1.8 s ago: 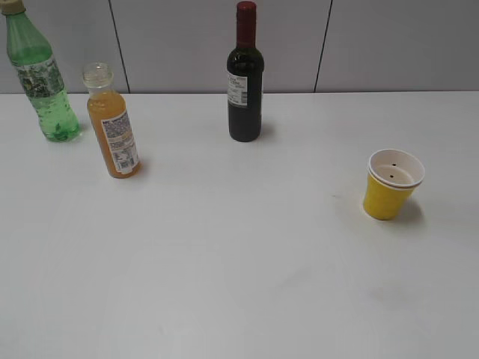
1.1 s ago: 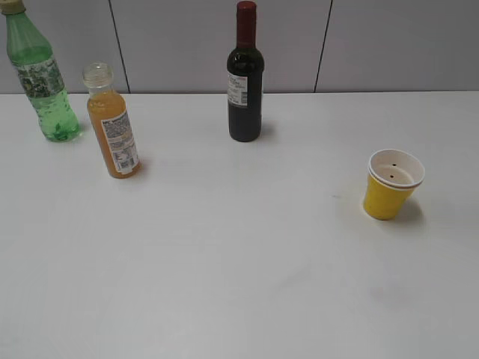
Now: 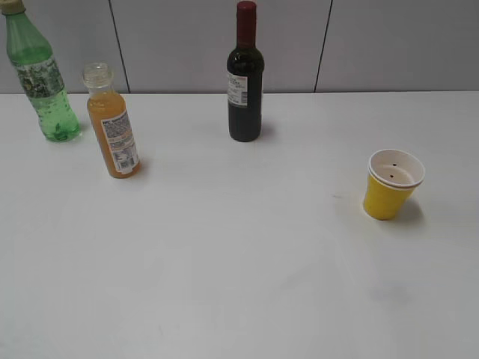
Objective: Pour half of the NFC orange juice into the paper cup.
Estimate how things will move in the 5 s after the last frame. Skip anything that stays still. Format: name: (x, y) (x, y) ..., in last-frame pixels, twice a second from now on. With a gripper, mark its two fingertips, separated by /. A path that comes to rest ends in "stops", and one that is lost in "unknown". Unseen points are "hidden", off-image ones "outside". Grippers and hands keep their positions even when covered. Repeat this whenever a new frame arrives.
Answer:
robot's right gripper: outside (464, 106)/outside (441, 136)/outside (416, 174)/(465, 164) (395, 222)/(438, 212) (379, 232)/(423, 224) (370, 223)/(412, 218) (366, 222)/(408, 218) (361, 207)/(400, 204) (360, 201)/(396, 198) (366, 200)/(395, 198)

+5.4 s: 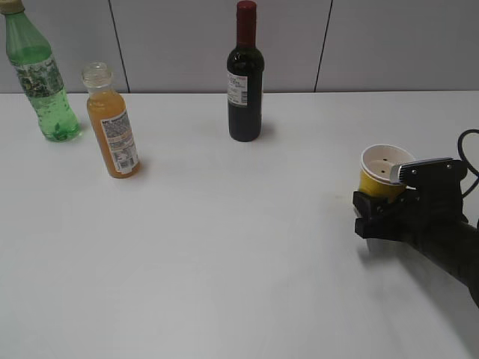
yellow paper cup: (384, 180) (322, 161) (262, 165) (230, 185) (209, 193) (205, 205) stops
robot's right gripper: (358, 197)/(386, 191) (294, 184)/(314, 168) (239, 184)/(253, 163) (206, 219)/(218, 196) (193, 223)/(204, 200) (195, 238)/(204, 213) (195, 240)/(210, 207) (232, 250)/(244, 214) (281, 194)/(300, 163) (356, 103)/(392, 81) (418, 53)/(461, 45)

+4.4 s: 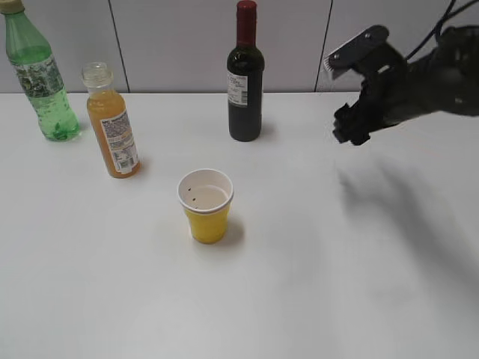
robot's right gripper: (338, 128)/(369, 105) (394, 53)/(436, 43) (448, 82)/outside outside outside outside stops

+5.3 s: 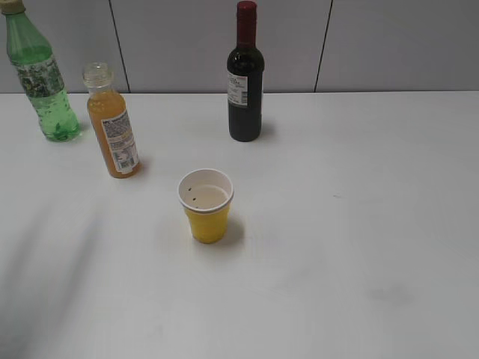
NFC orange juice bottle: (112, 123) (112, 123) (112, 123) (112, 123) (112, 123) (112, 123) (112, 123) (112, 123) (108, 123) (100, 121) (104, 119)
robot's left gripper: outside outside/(36, 74) (38, 97)/(80, 102) (59, 126)/(102, 133) (80, 125)/(119, 132) (93, 122)/(131, 127) (102, 120)/(137, 126) (110, 126)/(139, 131) (112, 126)/(137, 130) (108, 125)/(133, 129) (98, 111)/(126, 123)

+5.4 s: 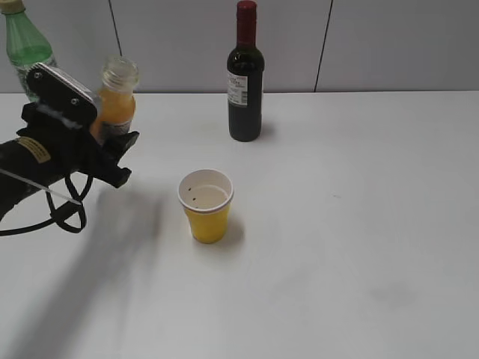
NFC orange juice bottle: (112, 117) (126, 125) (130, 128) (131, 128) (130, 125) (131, 120) stops
robot's left gripper: (105, 116)/(132, 135) (112, 120)/(135, 145) (123, 122)/(143, 150) (117, 116)/(136, 145) (119, 104)/(135, 135) (121, 99)/(133, 131) (121, 97)/(132, 130) stops

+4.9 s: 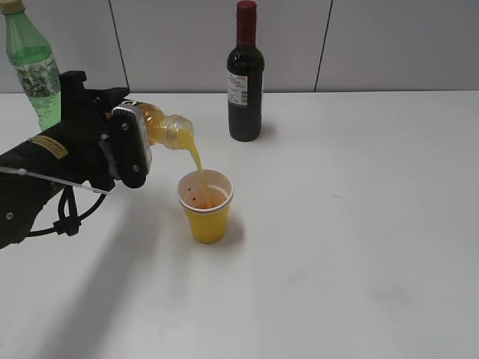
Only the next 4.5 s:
NFC orange juice bottle: (132, 120) (133, 120) (133, 120) (131, 112) (129, 104) (115, 94) (96, 94) (106, 99) (121, 106) (123, 115)
robot's left gripper: (123, 95)/(131, 128) (123, 94)/(130, 127) (123, 94)/(129, 127) (122, 92)/(129, 125) (118, 94)/(139, 124) (110, 93)/(142, 106) (89, 89)/(120, 96) (108, 100)/(136, 107) (125, 111)/(150, 117) (122, 118)/(148, 123)

